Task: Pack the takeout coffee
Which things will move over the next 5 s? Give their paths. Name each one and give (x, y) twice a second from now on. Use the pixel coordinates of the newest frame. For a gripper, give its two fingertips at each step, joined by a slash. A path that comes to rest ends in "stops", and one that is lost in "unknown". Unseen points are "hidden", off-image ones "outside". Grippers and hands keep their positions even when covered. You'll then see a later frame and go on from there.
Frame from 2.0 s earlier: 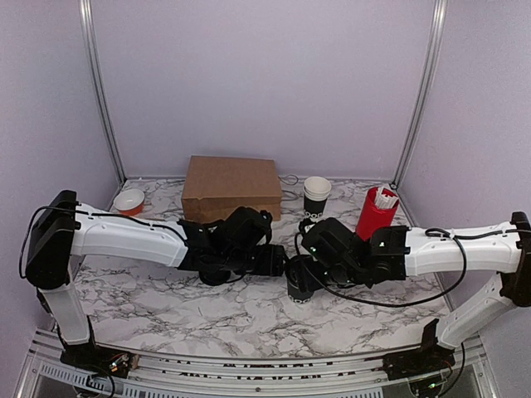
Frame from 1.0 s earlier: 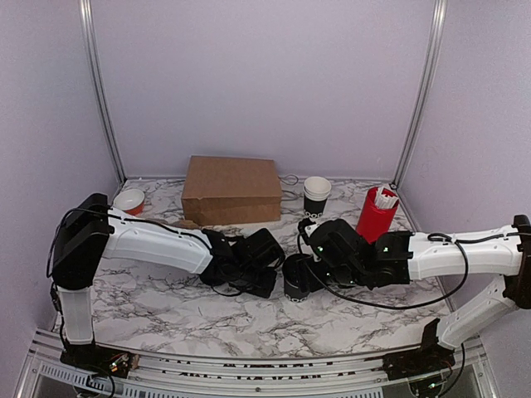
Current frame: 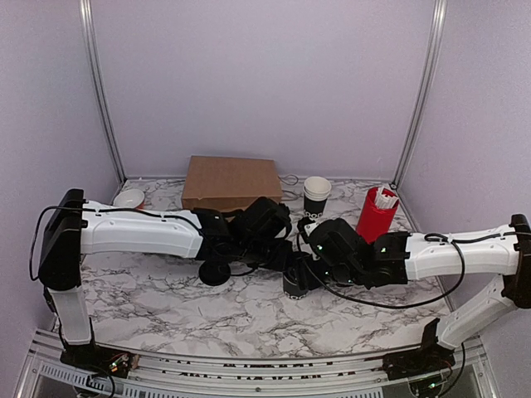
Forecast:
black lidded coffee cup: (296, 276) (295, 275) (297, 274) (296, 274) (297, 273) (293, 274) (284, 278) (288, 279) stops
robot's left gripper: (278, 258)/(292, 260) (274, 226)/(290, 229) (281, 256)/(293, 259) (273, 232)/(286, 234) (282, 256)/(292, 258) (279, 229)/(290, 231) (265, 237)/(274, 239) (256, 246)/(265, 247) (261, 253)/(269, 254) (269, 255)/(277, 256) (270, 256)/(278, 258)
robot's right gripper: (289, 272)/(311, 265) (288, 272)/(310, 265) (290, 271)/(312, 264) (289, 271)/(310, 264) (291, 269)/(312, 263) (287, 270)/(307, 263) (273, 280)/(296, 265) (274, 281)/(302, 263) (293, 275)/(321, 265) (312, 285)/(330, 280) (315, 276)/(331, 273)

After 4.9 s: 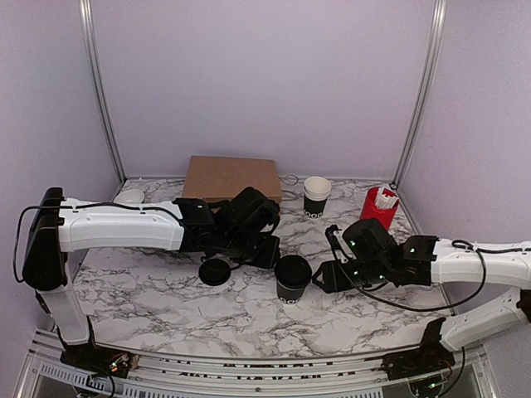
black lidded coffee cup: (292, 279) (283, 278) (267, 277) (267, 277) (267, 277) (267, 277) (267, 277) (265, 264) stops
robot's left gripper: (270, 256)/(278, 257) (264, 259)/(272, 260) (253, 253)/(263, 255) (242, 252)/(259, 256) (245, 258)/(260, 261) (245, 258)/(260, 261) (245, 258)/(260, 261) (245, 258)/(259, 261) (245, 258)/(259, 261) (244, 257)/(259, 261) (246, 254)/(261, 257)
robot's right gripper: (314, 278)/(331, 276) (305, 266)/(321, 264) (275, 260)/(291, 256) (285, 240)/(305, 234) (284, 271)/(302, 263) (283, 281)/(301, 274) (285, 280)/(302, 274) (281, 305)/(297, 298) (270, 250)/(289, 243) (265, 258)/(279, 255) (272, 254)/(289, 249)

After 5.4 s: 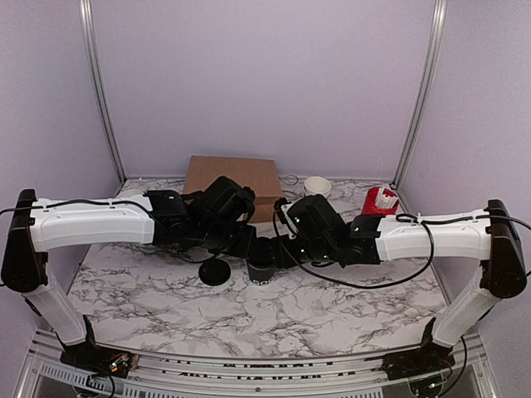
robot's left gripper: (243, 241)/(256, 244) (243, 199)/(250, 199) (242, 245)/(248, 245) (246, 230)/(252, 229) (244, 253)/(250, 253) (239, 236)/(247, 237) (239, 236)/(252, 237) (247, 241)/(259, 242) stops
robot's right gripper: (268, 250)/(285, 246) (266, 246)/(282, 242) (264, 250)/(280, 247) (264, 250)/(279, 247) (265, 250)/(280, 247) (265, 250)/(281, 245) (270, 234)/(290, 229) (285, 279)/(299, 275) (281, 225)/(298, 223) (264, 250)/(278, 248) (270, 206)/(287, 204)

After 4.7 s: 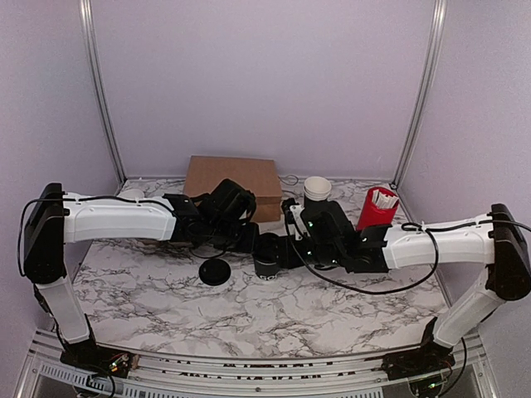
black lidded coffee cup: (267, 256) (268, 256) (268, 255) (265, 251) (265, 251) (264, 253) (256, 265) (257, 266) (258, 267) (263, 268) (267, 269)
robot's left gripper: (248, 243)/(260, 244) (248, 243)/(260, 244) (247, 244)/(259, 245) (247, 245)/(259, 246) (247, 244)/(259, 245) (248, 245)/(259, 246) (247, 244)/(259, 245) (241, 228)/(254, 229) (232, 249)/(244, 250) (233, 249)/(246, 250) (237, 252)/(249, 254)
robot's right gripper: (269, 249)/(283, 247) (272, 212)/(288, 210) (274, 250)/(288, 248) (265, 234)/(283, 230) (268, 256)/(284, 252) (272, 220)/(284, 219) (277, 255)/(288, 253) (258, 209)/(276, 206) (257, 252)/(270, 250) (259, 250)/(276, 247) (262, 244)/(287, 239)

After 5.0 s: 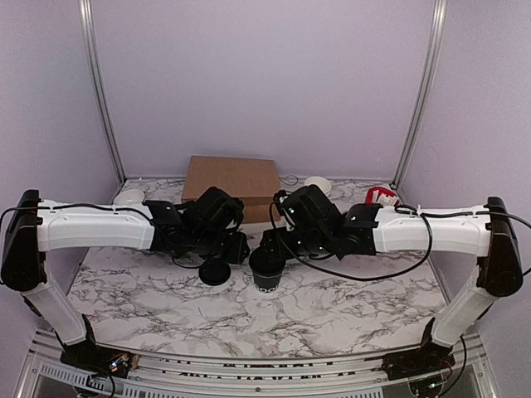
black lidded coffee cup: (267, 269) (267, 269) (266, 268) (268, 267) (280, 263) (316, 261) (372, 264) stops
black round lid: (214, 272) (214, 272) (214, 272) (214, 272) (214, 272) (214, 272) (214, 272) (214, 272) (214, 272) (217, 270) (225, 265)
robot's left gripper: (235, 251)/(248, 252) (214, 225)/(230, 224) (208, 224)/(224, 223) (209, 224)/(224, 224) (209, 225)/(224, 224) (209, 225)/(225, 224) (212, 230)/(228, 229) (213, 230)/(228, 229) (199, 255)/(215, 256) (184, 276)/(196, 276) (215, 267)/(225, 268)
robot's right gripper: (262, 246)/(289, 240) (252, 257)/(283, 244) (254, 262)/(283, 247) (255, 262)/(279, 250) (262, 254)/(286, 243) (314, 248)/(339, 241) (365, 251)/(391, 250) (365, 248)/(398, 247) (346, 223)/(381, 220) (318, 233)/(353, 225) (324, 220)/(359, 214)

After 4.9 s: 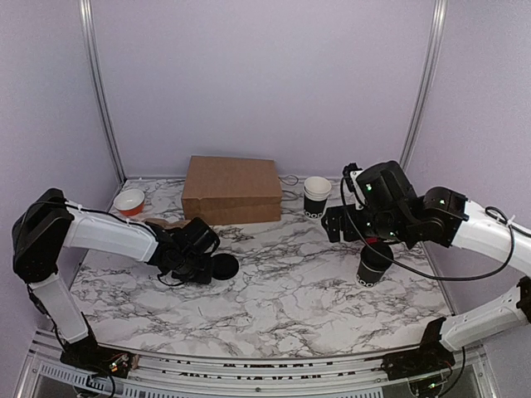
black round lid: (223, 266) (236, 256) (249, 245) (258, 238) (258, 238) (258, 238) (258, 238) (258, 238) (258, 238) (258, 238) hidden
brown paper bag: (231, 190) (231, 190) (231, 190) (231, 190) (232, 190) (230, 176) (226, 146) (233, 143) (245, 162) (258, 174) (284, 182)
robot's left gripper: (199, 275)/(210, 276) (280, 234)/(290, 235) (236, 197)/(249, 198) (170, 189)/(182, 185) (184, 192)/(188, 190) (187, 183)/(187, 183) (177, 143)/(177, 143) (168, 148)/(168, 148) (178, 167)/(178, 167) (183, 184)/(183, 183) (173, 207)/(185, 199)
robot's right gripper: (323, 221)/(358, 215) (327, 220)/(362, 214) (316, 226)/(350, 219) (309, 228)/(343, 223) (316, 226)/(348, 223) (316, 228)/(348, 224) (307, 216)/(339, 216) (307, 183)/(330, 191) (293, 195)/(308, 203) (297, 194)/(299, 195) (298, 165)/(298, 165)

